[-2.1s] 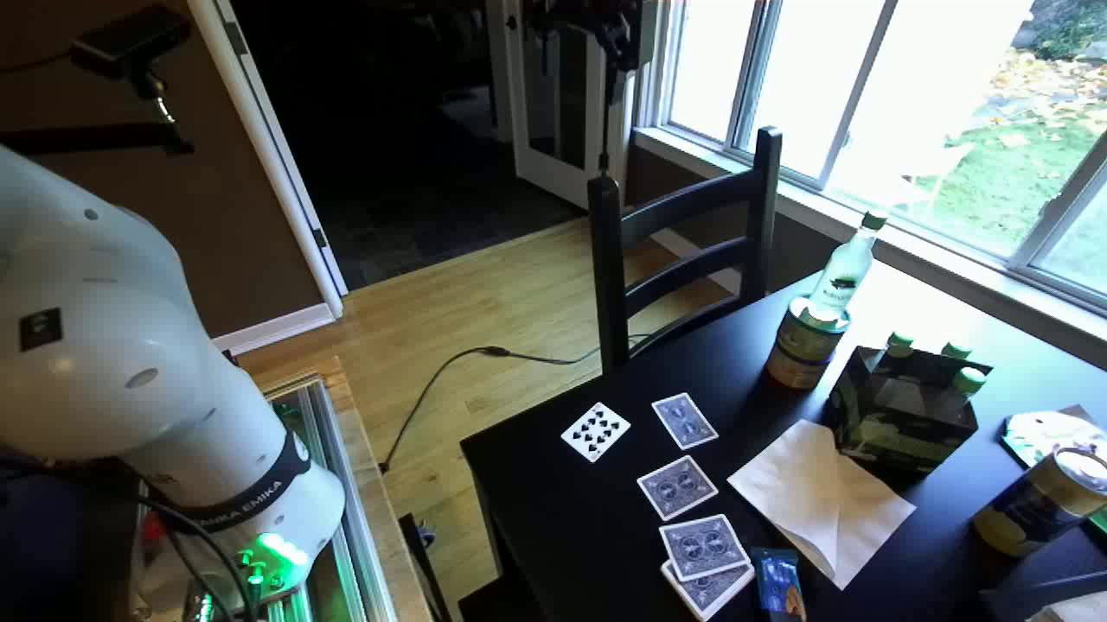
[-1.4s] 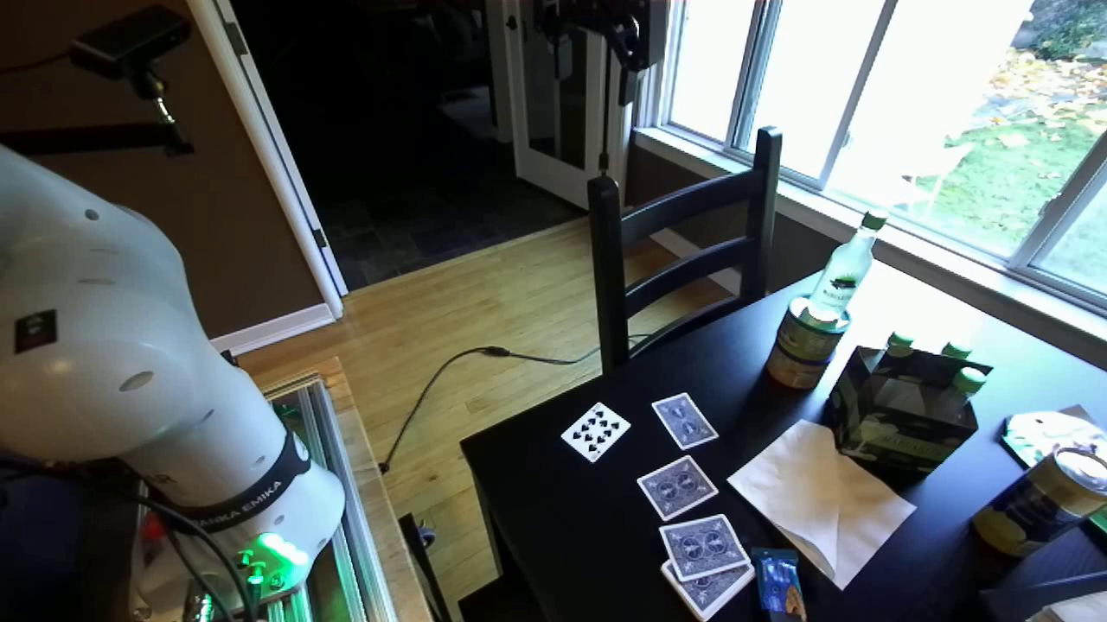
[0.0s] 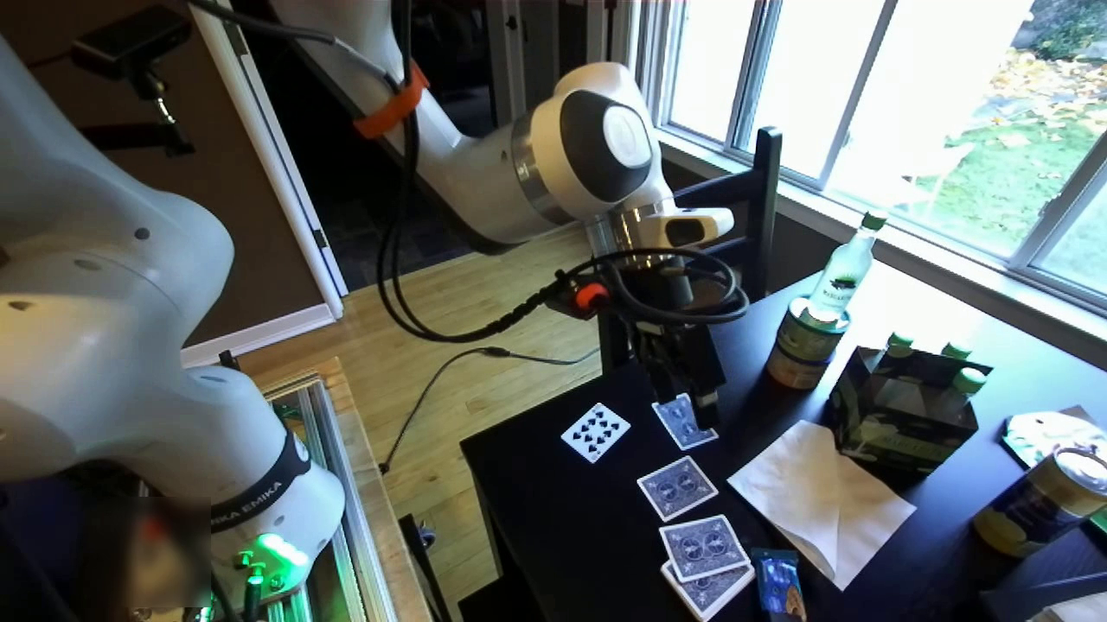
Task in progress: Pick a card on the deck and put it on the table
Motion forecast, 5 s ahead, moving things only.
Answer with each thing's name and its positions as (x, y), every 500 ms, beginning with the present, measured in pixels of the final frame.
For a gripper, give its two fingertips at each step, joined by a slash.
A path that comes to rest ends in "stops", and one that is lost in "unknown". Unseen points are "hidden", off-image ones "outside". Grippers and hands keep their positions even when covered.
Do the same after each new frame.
blue-backed playing card: (676, 487) (676, 487) (676, 487) (676, 487) (676, 487) (676, 487) (676, 487) (676, 489) (675, 496) (673, 504) (671, 512)
gripper: (711, 421)/(671, 399) (713, 424)/(673, 402) (715, 469)/(675, 445) (713, 501)/(675, 480) (721, 523)/(682, 501) (718, 537)/(681, 516) (718, 542)/(684, 522) (719, 546)/(682, 526) (720, 553)/(682, 533) (722, 555)/(680, 536) (717, 565)/(685, 552)

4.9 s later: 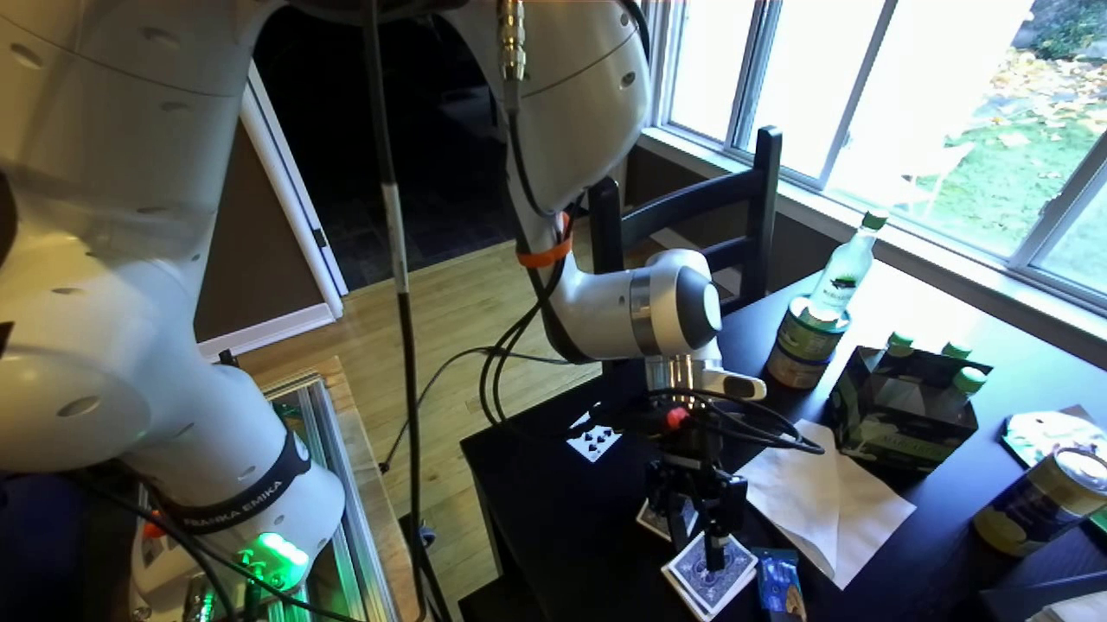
blue-backed hearts playing card: (713, 565) (710, 559) (707, 553) (702, 534) (697, 505) (694, 489) hidden hidden (609, 423) stops
blue-backed spades face card: (709, 574) (708, 566) (706, 559) (701, 539) (694, 511) (690, 496) hidden hidden hidden hidden hidden
gripper: (717, 565)/(684, 551) (702, 566)/(696, 563) (698, 564)/(694, 562) (688, 539)/(684, 537) (692, 507)/(688, 505) (668, 469)/(664, 466) (631, 424)/(628, 421) (623, 432)/(619, 428) (609, 441)/(606, 438) (616, 442)/(614, 438) (632, 454)/(628, 447)

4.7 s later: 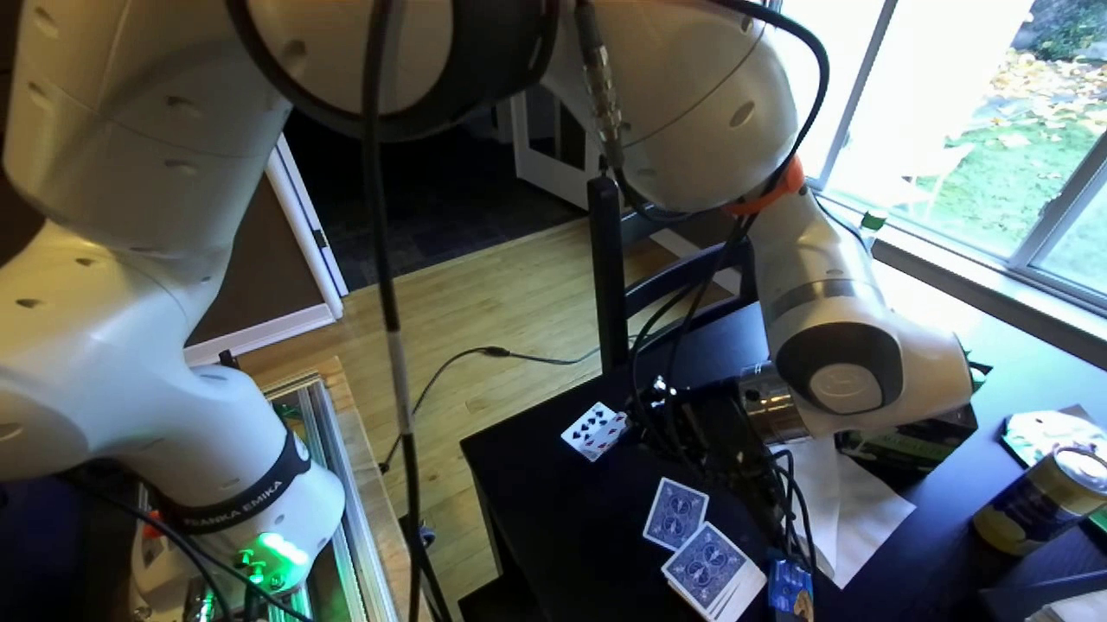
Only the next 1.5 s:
blue-backed hearts playing card: (619, 425) (608, 422) (597, 420) (590, 418)
gripper: (619, 444)/(616, 440) (657, 470)/(643, 449) (676, 465)/(635, 421) (658, 426)/(614, 384)

